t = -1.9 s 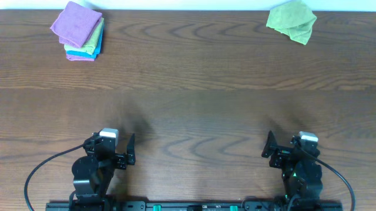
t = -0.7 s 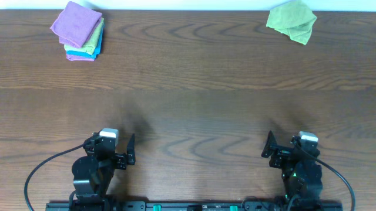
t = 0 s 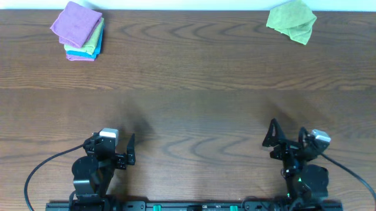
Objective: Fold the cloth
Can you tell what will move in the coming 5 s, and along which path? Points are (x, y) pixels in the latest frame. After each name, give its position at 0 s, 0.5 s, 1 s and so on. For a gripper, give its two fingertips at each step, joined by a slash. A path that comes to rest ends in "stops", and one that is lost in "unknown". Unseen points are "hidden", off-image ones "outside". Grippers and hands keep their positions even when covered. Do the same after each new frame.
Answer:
green cloth: (292, 21) (292, 21) (292, 21) (292, 21) (292, 21) (292, 21) (292, 21) (286, 21) (240, 43) (209, 81) (212, 114)
robot's right gripper: (274, 119)/(300, 127) (279, 111)/(301, 119) (269, 86)/(292, 98) (274, 52)/(301, 63) (288, 33)/(313, 42) (287, 20)/(309, 27) (299, 30)/(299, 30) (295, 15)/(295, 15) (221, 7)/(221, 7) (264, 50)/(303, 50) (222, 79)/(251, 73)

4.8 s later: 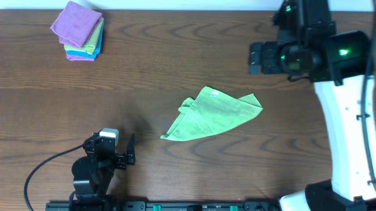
green cloth: (212, 114) (212, 114) (212, 114) (212, 114) (212, 114) (212, 114) (212, 115) (210, 114) (205, 125) (205, 132) (206, 132)
robot's right gripper: (245, 62)/(281, 60) (203, 86)/(227, 76) (205, 85)/(221, 77) (207, 89)/(222, 82) (207, 89)/(214, 85) (207, 91)/(212, 89) (212, 96)/(212, 96) (217, 90)/(217, 90) (212, 132)/(213, 132) (208, 137)/(229, 133) (209, 117)/(209, 117)

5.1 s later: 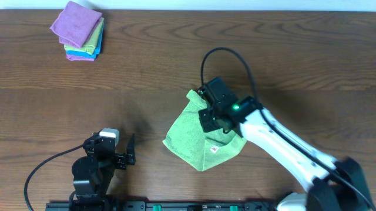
green cloth: (206, 132) (201, 122) (196, 112) (191, 102) stops
robot's left gripper: (104, 131)/(133, 135) (104, 131)/(133, 135) (104, 131)/(133, 135) (104, 131)/(133, 135) (103, 131)/(131, 135) (119, 130)/(145, 136) (136, 129)/(152, 133) (136, 126)/(149, 124) (141, 104)/(162, 104) (146, 106)/(146, 106) (150, 104)/(150, 104)
robot's right gripper: (208, 121)/(208, 121) (202, 123)/(202, 123) (185, 96)/(185, 96) (184, 70)/(184, 70) (218, 91)/(218, 91) (234, 129)/(234, 129) (232, 124)/(232, 124) (245, 107)/(245, 107) stops

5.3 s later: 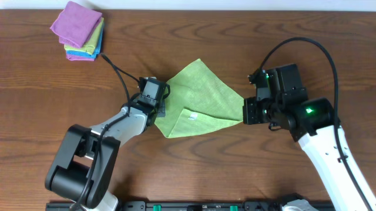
green cloth: (192, 102) (188, 95) (186, 95) (186, 95) (186, 95) (186, 95) (186, 94) (185, 97) (185, 102) stops
robot's left gripper: (150, 103)/(151, 103) (142, 83)/(142, 83) (148, 78)/(149, 78) (175, 89)/(179, 90) (168, 98)/(179, 102) (173, 101)/(175, 102) (172, 102)/(172, 102) (162, 125)/(167, 126) (169, 126)/(172, 126) (159, 93)/(159, 93) (151, 91)/(152, 91)
robot's right gripper: (244, 108)/(244, 108) (244, 107)/(244, 107) (242, 100)/(242, 100) (249, 102)/(249, 102) (249, 106)/(249, 106) (249, 106)/(249, 106) (249, 106)/(249, 106) (249, 106)/(249, 106) (246, 104)/(246, 104) (233, 103)/(233, 103) (226, 112)/(226, 112)

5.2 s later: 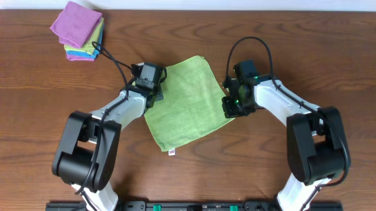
green cloth: (184, 103) (183, 104) (179, 108) (177, 110) stops
robot's left gripper: (147, 90)/(147, 90) (148, 89)/(148, 89) (148, 84)/(148, 84) (147, 82)/(147, 82) (131, 92)/(131, 92) (131, 142)/(131, 142) (129, 153)/(140, 147) (132, 152)/(142, 146) (137, 147)/(138, 147) stops
robot's right gripper: (227, 114)/(227, 114) (224, 117)/(224, 117) (218, 136)/(218, 136) (213, 143)/(213, 143) (210, 130)/(210, 130) (223, 142)/(223, 142) (218, 151)/(225, 150) (220, 147)/(227, 146) (220, 147)/(228, 146) (215, 146)/(224, 146) (216, 147)/(220, 146)

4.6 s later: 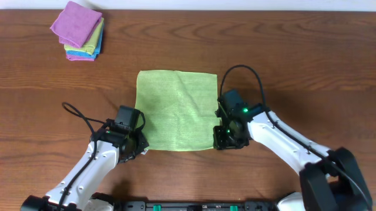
green cloth: (177, 111) (177, 111) (177, 111) (177, 111) (177, 111) (177, 111) (179, 112) (182, 104) (181, 96) (178, 90) (177, 89)
robot's left gripper: (138, 147)/(138, 146) (138, 146)/(138, 146) (138, 146)/(138, 146) (138, 146)/(138, 146) (138, 146)/(138, 146) (138, 146)/(139, 146) (141, 146)/(141, 146) (143, 118)/(143, 118) (142, 95)/(143, 95) (142, 67)/(142, 67) (146, 67)/(146, 67)
robot's right gripper: (215, 147)/(224, 146) (218, 147)/(219, 147) (214, 149)/(221, 149) (215, 148)/(221, 148) (216, 148)/(222, 148) (216, 150)/(216, 150) (222, 152)/(222, 152) (224, 124)/(224, 124) (223, 90)/(223, 90) (219, 70)/(219, 70) (215, 68)/(218, 68)

